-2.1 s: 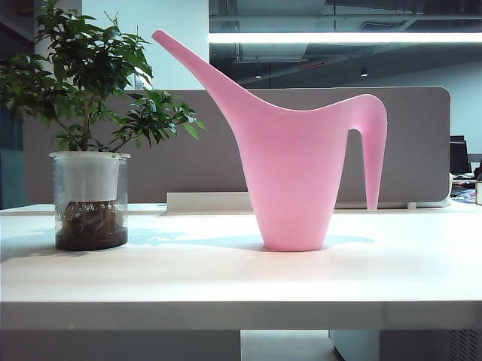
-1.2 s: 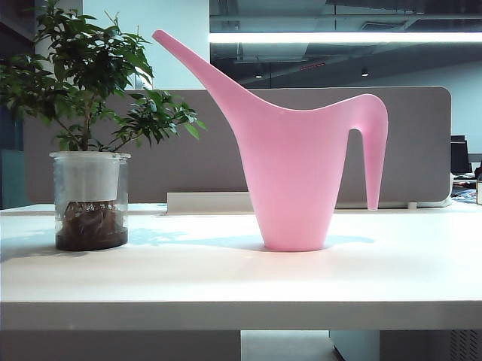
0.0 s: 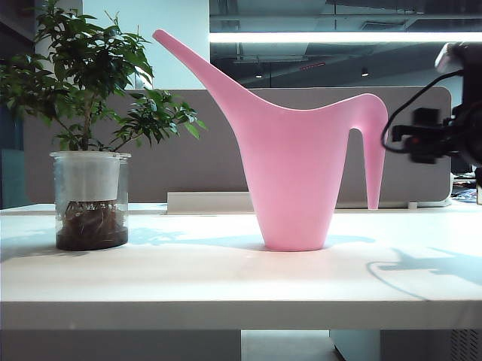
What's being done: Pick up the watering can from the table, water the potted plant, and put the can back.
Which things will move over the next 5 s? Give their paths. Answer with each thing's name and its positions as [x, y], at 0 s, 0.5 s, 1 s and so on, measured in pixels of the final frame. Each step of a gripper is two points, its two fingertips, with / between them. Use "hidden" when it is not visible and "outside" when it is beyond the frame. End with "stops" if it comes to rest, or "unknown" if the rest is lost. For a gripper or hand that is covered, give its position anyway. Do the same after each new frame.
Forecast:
pink watering can: [290, 153] [290, 153] [290, 153] [283, 151] [300, 109] [271, 112] [263, 106] [269, 102] [268, 106] [264, 115] [269, 144]
robot's right gripper: [403, 147]/[435, 149] [367, 155]/[397, 156] [348, 149]/[376, 150] [350, 138]/[363, 137] [356, 77]/[368, 72] [314, 62]/[324, 54] [299, 51]/[308, 41] [301, 44]/[309, 34] [302, 55]/[310, 45] [308, 64]/[319, 56] [332, 123]/[346, 120]

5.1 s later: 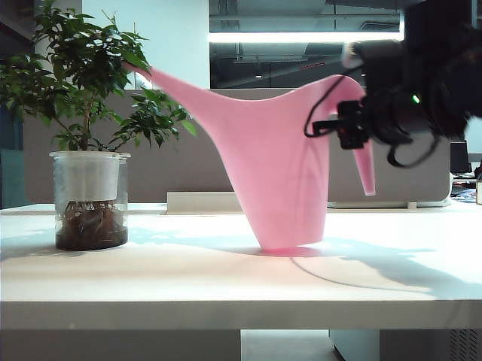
pink watering can: [270, 150] [282, 152] stops
robot's right gripper: [344, 133]/[359, 132] [348, 150]/[368, 150] [366, 177]/[423, 176] [431, 194]/[431, 194] [424, 230]/[424, 230] [430, 243]/[430, 243] [435, 202]/[435, 202] outside outside outside outside

